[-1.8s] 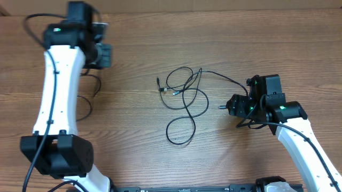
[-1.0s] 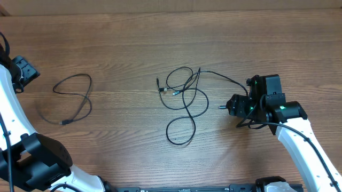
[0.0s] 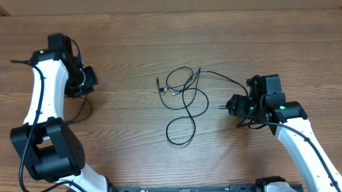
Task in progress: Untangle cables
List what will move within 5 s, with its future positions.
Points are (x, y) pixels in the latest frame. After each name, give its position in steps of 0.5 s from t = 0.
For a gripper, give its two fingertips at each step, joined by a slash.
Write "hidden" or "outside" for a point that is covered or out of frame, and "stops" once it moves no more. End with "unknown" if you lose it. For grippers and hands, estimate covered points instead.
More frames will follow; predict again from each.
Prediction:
short black USB cable: (68, 101) (68, 101) (68, 101) (68, 101) (66, 102) (59, 103) (55, 104) stops
robot's left gripper: (93, 92)/(93, 92) (96, 107)/(98, 107) (84, 108)/(84, 108) (98, 102)/(98, 102) (91, 102)/(91, 102) (73, 106)/(73, 106) (70, 99)/(80, 94) (125, 76)/(141, 75) (174, 76)/(191, 84) (192, 74)/(206, 84) (196, 82)/(196, 82)

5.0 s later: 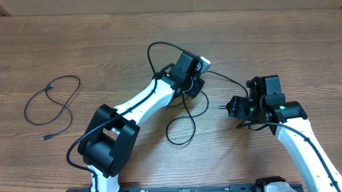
black cable with white tag: (201, 84) (194, 72) (191, 68) (190, 68) (192, 67) (193, 64) (172, 53) (126, 44) (90, 47) (83, 62) (54, 63)
black cable with silver plugs: (184, 109) (186, 107) (182, 104) (177, 99) (174, 97) (177, 98) (182, 97) (173, 90) (163, 86) (169, 91) (171, 93)
robot's left gripper: (196, 82)/(196, 82) (182, 45)/(182, 45) (162, 31)/(162, 31) (189, 42)/(189, 42) (198, 32)/(198, 32) (196, 27)/(196, 27) outside outside (99, 10)/(99, 10) (77, 26)/(77, 26) outside
robot's right gripper: (229, 107)/(247, 110) (229, 107)/(247, 110) (226, 106)/(244, 109) (206, 89)/(217, 91) (193, 105)/(204, 107) (201, 107)/(202, 108) (210, 115)/(210, 115) (228, 118)/(228, 118) (210, 105)/(218, 106) (205, 106)/(212, 108) (205, 107)/(212, 108)

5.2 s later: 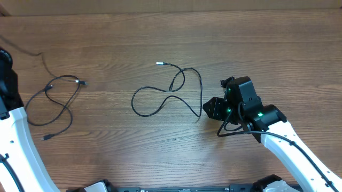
black cable with white tag: (36, 60) (36, 90) (49, 92) (60, 102) stops
black cable with silver plugs: (171, 93) (171, 93) (171, 93) (171, 93) (171, 93) (171, 93) (171, 93) (171, 93) (171, 93) (171, 93) (171, 76)
robot's left gripper: outside outside (7, 77)/(12, 73) (10, 86)/(33, 65) (77, 53)/(99, 42) (146, 64)/(169, 65) (151, 84)/(173, 80) (140, 104)/(165, 103) (155, 101)/(180, 91) (173, 110)/(188, 102) (165, 82)/(165, 82)
robot's right gripper: (205, 107)/(212, 109) (205, 108)/(213, 109) (206, 108)/(213, 109) (206, 108)/(213, 109) (204, 108)/(214, 110) (215, 117)/(232, 122) (220, 113)/(244, 123) (229, 113)/(252, 127) stops

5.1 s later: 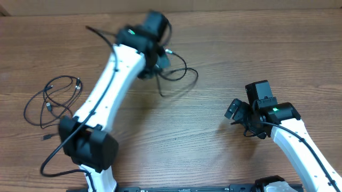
black cable with silver plugs: (171, 71) (61, 54) (33, 86) (33, 60) (42, 61) (52, 76) (61, 91) (69, 98) (73, 101) stops
robot's left gripper: (155, 70)/(155, 70) (23, 24)/(23, 23) outside (2, 26)/(2, 26) (18, 17)/(18, 17) (5, 51)/(5, 51) (0, 76)/(1, 75) outside/(12, 68) (58, 78)/(78, 63) (79, 97)/(98, 81) (87, 93)/(93, 74)

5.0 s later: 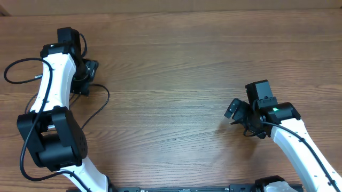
black cable with silver plugs: (74, 101) (74, 101) (74, 101) (74, 101) (71, 104) (64, 102) (54, 98) (50, 104) stops
robot's left gripper: (87, 93)/(93, 74) (87, 83)/(90, 68) (86, 92)/(90, 78) (84, 94)/(88, 81) (86, 90)/(86, 90) (71, 68)/(71, 68) outside outside (22, 87)/(32, 59) (77, 74)/(102, 59) (102, 83)/(131, 78)
robot's right gripper: (229, 112)/(252, 126) (229, 113)/(252, 126) (228, 113)/(251, 126) (228, 113)/(251, 126) (228, 113)/(251, 127) (228, 113)/(251, 127) (228, 113)/(251, 126) (227, 112)/(250, 125) (225, 107)/(246, 120) (222, 103)/(244, 114) (223, 102)/(248, 105)

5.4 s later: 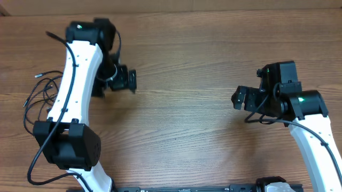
robot's left gripper: (106, 99)/(135, 94) (97, 112)/(127, 107) (81, 129)/(113, 123) (81, 132)/(114, 126) (81, 133)/(114, 127) (81, 133)/(114, 127) (81, 133)/(114, 127) (81, 133)/(114, 127) (81, 133)/(114, 127) (81, 133)/(114, 127) (83, 139)/(115, 133)
robot's right gripper: (234, 99)/(261, 104) (244, 108)/(273, 110) (247, 113)/(276, 114) (247, 113)/(276, 114) (253, 119)/(284, 117) (257, 108)/(289, 104) (252, 104)/(282, 99) (244, 108)/(272, 106) stops

